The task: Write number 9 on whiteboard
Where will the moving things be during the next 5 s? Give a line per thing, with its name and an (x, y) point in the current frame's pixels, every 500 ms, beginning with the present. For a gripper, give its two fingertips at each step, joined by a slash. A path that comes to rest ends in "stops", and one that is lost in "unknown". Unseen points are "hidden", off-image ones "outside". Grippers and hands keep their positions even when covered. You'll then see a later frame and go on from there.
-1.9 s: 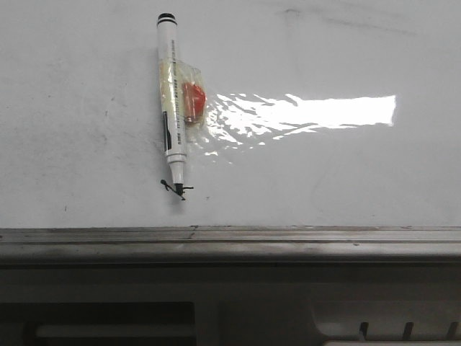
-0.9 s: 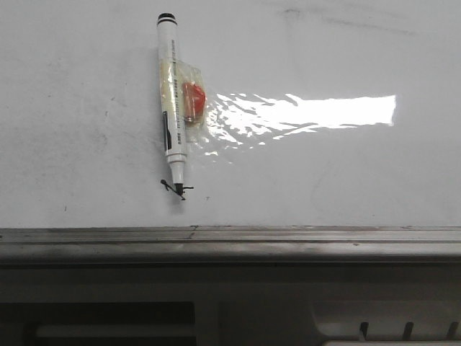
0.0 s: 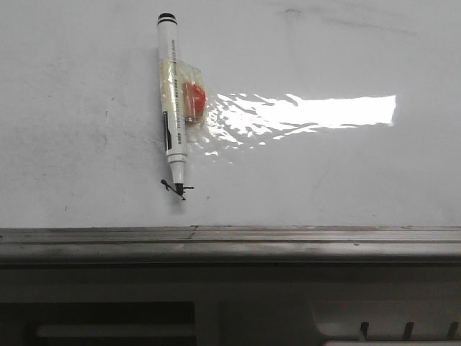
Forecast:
white marker with taped red magnet: (176, 102) (176, 102) (176, 102) (176, 102) (176, 102) (176, 102) (198, 110) (236, 92) (261, 84) (262, 84) (361, 44)
left gripper: outside outside outside outside (104, 116)/(64, 142) (163, 115)/(117, 139) (203, 156)/(162, 113) (229, 187)/(204, 154) (232, 216)/(214, 157) (232, 217)/(215, 157) outside

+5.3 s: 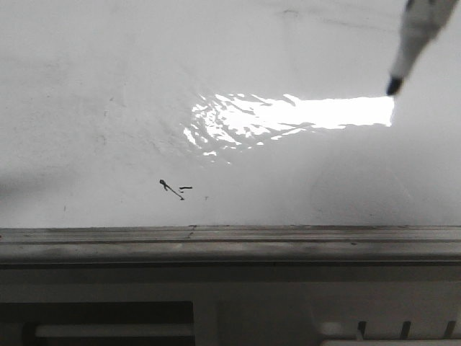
white marker with taped red magnet: (426, 18) (368, 4) (364, 16) (332, 43) (331, 42) (336, 90) (326, 96) (301, 49) (278, 71) (242, 88) (231, 90)
left gripper: outside outside outside outside outside outside outside outside (164, 137)/(156, 103) (231, 209)/(216, 160) (233, 227)/(224, 185)
right gripper: outside outside (357, 6)/(367, 1) (323, 37)/(340, 28) (320, 40)/(339, 30) (319, 98)/(341, 80) (309, 100)/(332, 81) (291, 39)/(311, 27) (263, 71)/(287, 55) (222, 96)/(250, 75) (208, 126)/(238, 93)

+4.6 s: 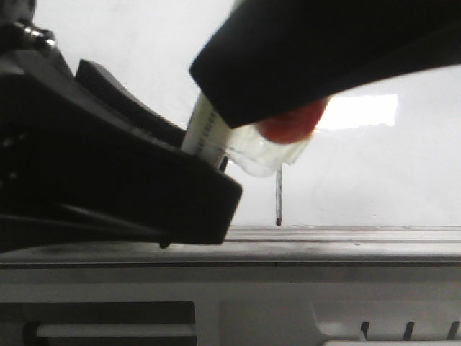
white marker with taped red magnet: (234, 93) (230, 89) (212, 111) (192, 126) (192, 90) (183, 76) (183, 99) (182, 106) (181, 105) (187, 105) (192, 104)
left gripper: (232, 214)/(220, 169) (233, 231)/(226, 190) (215, 239)/(203, 206) (191, 192)/(174, 191) (209, 113)/(194, 153) (208, 99)/(186, 141) (220, 92)/(213, 140) outside outside outside outside
right gripper: (212, 99)/(241, 79) (207, 134)/(237, 97) (204, 155)/(234, 108) outside outside outside outside outside outside outside outside

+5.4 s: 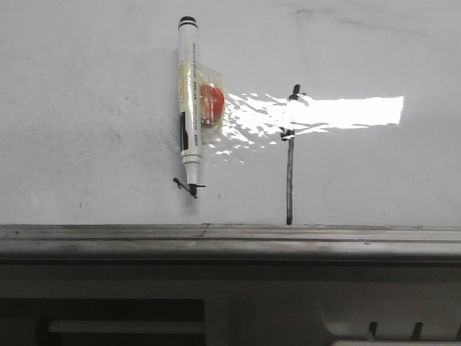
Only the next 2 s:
white marker with taped red magnet: (193, 104) (192, 104) (191, 104) (188, 105) (182, 105)

